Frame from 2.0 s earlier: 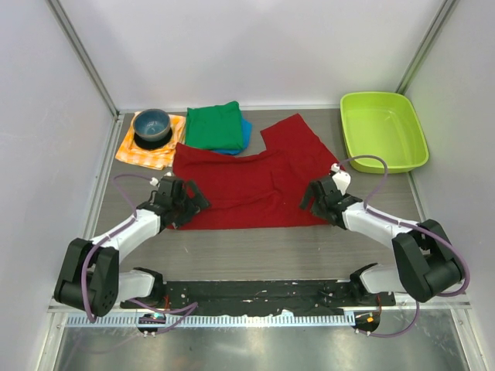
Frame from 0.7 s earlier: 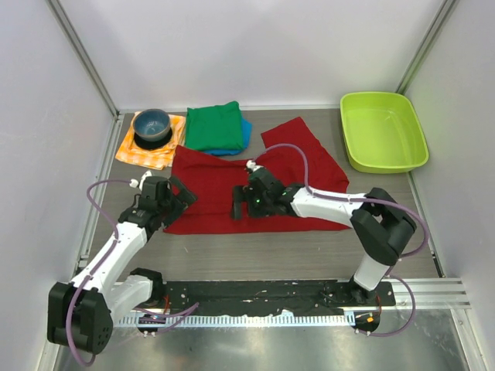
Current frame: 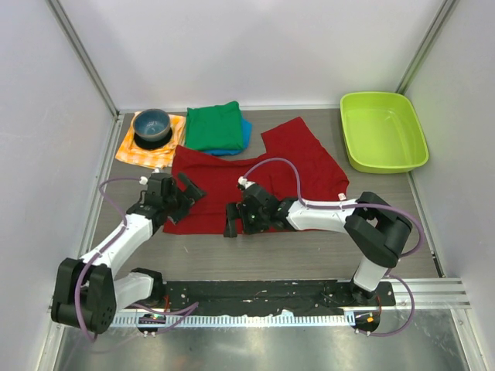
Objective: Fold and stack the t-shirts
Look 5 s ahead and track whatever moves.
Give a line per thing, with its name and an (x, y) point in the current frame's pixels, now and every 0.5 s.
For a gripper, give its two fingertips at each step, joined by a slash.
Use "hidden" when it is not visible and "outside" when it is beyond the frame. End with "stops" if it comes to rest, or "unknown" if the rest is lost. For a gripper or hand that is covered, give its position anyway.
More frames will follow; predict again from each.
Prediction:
red t-shirt: (260, 189) (260, 189) (260, 189) (260, 189) (260, 189) (260, 189) (260, 189) (260, 190) (257, 205) (255, 216) (254, 221)
robot's left gripper: (189, 211)/(206, 193) (211, 215)/(228, 199) (215, 210)/(231, 194) (217, 202)/(234, 187) (207, 184)/(225, 169) (202, 204)/(220, 191) (208, 204)/(229, 193) (208, 218)/(232, 211) (195, 236)/(219, 227) (192, 252)/(215, 241) (192, 224)/(218, 214)
robot's right gripper: (225, 235)/(247, 231) (224, 235)/(245, 231) (223, 235)/(244, 231) (223, 236)/(243, 231) (222, 237)/(243, 232) (261, 209)/(288, 206) (291, 208)/(317, 210) (289, 210)/(314, 213) (281, 234)/(307, 236) (282, 244)/(308, 247) (275, 229)/(304, 231)

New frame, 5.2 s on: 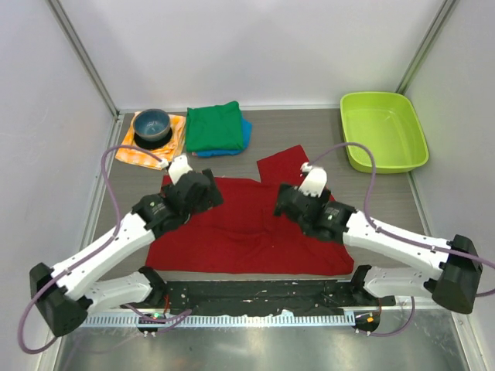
robot's left gripper: (192, 203)/(219, 193) (185, 188)/(208, 176) (171, 187)/(191, 171) (162, 188)/(178, 173) (161, 178)/(173, 168) (162, 183)/(171, 176) (165, 180)/(165, 180) (167, 181)/(167, 181) stops
robot's right gripper: (281, 203)/(309, 208) (284, 166)/(308, 173) (284, 152)/(306, 158) (281, 150)/(303, 156) (278, 149)/(300, 155) (278, 150)/(299, 156) (278, 150)/(299, 156) (288, 145)/(307, 151) (290, 144)/(305, 149) (295, 147)/(301, 148) (299, 148)/(299, 148)

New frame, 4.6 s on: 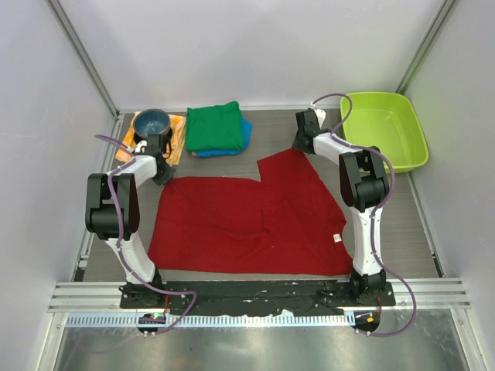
red t-shirt: (254, 222) (254, 222) (254, 223) (251, 227) (251, 234) (250, 238) (250, 240) (250, 240) (250, 240) (250, 236) (253, 221)
robot's left gripper: (168, 182)/(169, 182) (171, 184)/(171, 184) (169, 187)/(169, 187) (160, 193)/(160, 193) (155, 204)/(156, 204) (154, 212)/(154, 211) (154, 217)/(154, 216) (158, 225)/(174, 205) (176, 207)/(196, 191) (180, 212)/(200, 197) (181, 203)/(201, 188)
robot's right gripper: (296, 147)/(300, 148) (299, 150)/(299, 150) (306, 156)/(306, 156) (322, 167)/(322, 167) (328, 181)/(328, 181) (337, 208)/(337, 208) (333, 234)/(334, 235) (309, 220)/(337, 227) (288, 204)/(314, 210) (292, 209)/(317, 215) (293, 184)/(316, 192)

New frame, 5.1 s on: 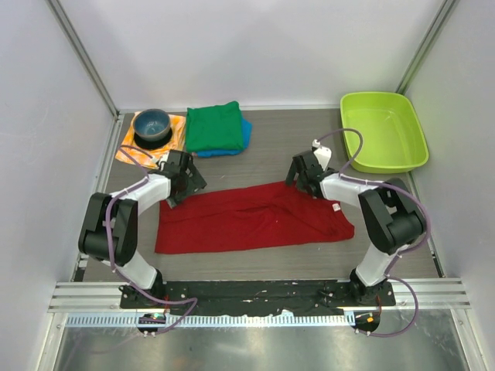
red t-shirt: (254, 219) (255, 208) (255, 208) (255, 208) (256, 207) stops
robot's left gripper: (181, 202)/(202, 187) (184, 189)/(204, 175) (181, 198)/(202, 183) (181, 202)/(202, 187) (181, 203)/(202, 188) (181, 202)/(202, 187) (179, 203)/(201, 189) (172, 207)/(195, 193) (171, 208)/(192, 194) (174, 209)/(196, 194) (180, 219)/(202, 206)
robot's right gripper: (293, 182)/(316, 189) (296, 176)/(320, 182) (290, 182)/(306, 185) (294, 190)/(296, 190) (289, 197)/(290, 197) (280, 221)/(307, 218) (270, 206)/(295, 203) (238, 186)/(262, 182) (230, 187)/(252, 182) (272, 185)/(296, 186) (287, 181)/(310, 188)

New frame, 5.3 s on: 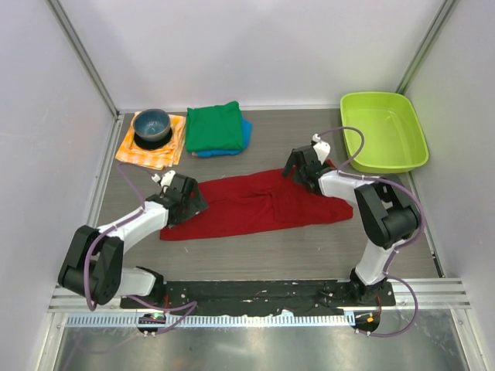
red t-shirt: (258, 202) (255, 190) (263, 185) (265, 189) (265, 189) (265, 189) (266, 190) (269, 194) (271, 197) (272, 199) (271, 196)
robot's left gripper: (181, 220)/(204, 207) (201, 223)/(224, 213) (248, 231)/(273, 226) (287, 245)/(316, 249) (205, 210)/(234, 207) (179, 217)/(208, 211) (184, 220)/(213, 214) (190, 219)/(219, 213) (203, 220)/(232, 215) (204, 216)/(232, 211) (207, 217)/(234, 212)
robot's right gripper: (288, 172)/(309, 181) (267, 149)/(288, 153) (256, 139)/(277, 140) (267, 137)/(291, 137) (249, 215)/(272, 211) (231, 237)/(252, 232) (240, 265)/(261, 257) (265, 280)/(287, 274) (249, 190)/(277, 188) (269, 157)/(293, 161) (266, 157)/(289, 158)

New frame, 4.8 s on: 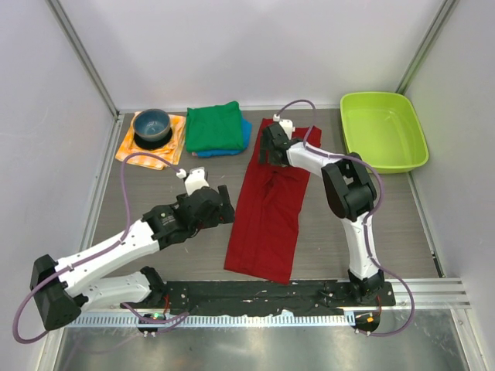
red t-shirt: (272, 199) (270, 187) (270, 185) (270, 185) (270, 185) (270, 185) (270, 185) (270, 185) (275, 191) (279, 194) (279, 194)
robot's left gripper: (205, 215)/(233, 209) (216, 219)/(242, 214) (215, 222)/(240, 217) (205, 224)/(230, 216) (202, 226)/(227, 217) (203, 226)/(227, 218) (203, 227)/(228, 218) stops
robot's right gripper: (267, 161)/(290, 162) (261, 145)/(283, 142) (269, 155)/(294, 151) (257, 234)/(282, 229) (253, 247)/(277, 242) (272, 262)/(298, 256) (256, 246)/(282, 240) (250, 247)/(274, 241) (259, 253)/(284, 248) (278, 257)/(305, 251) (255, 252)/(274, 243)

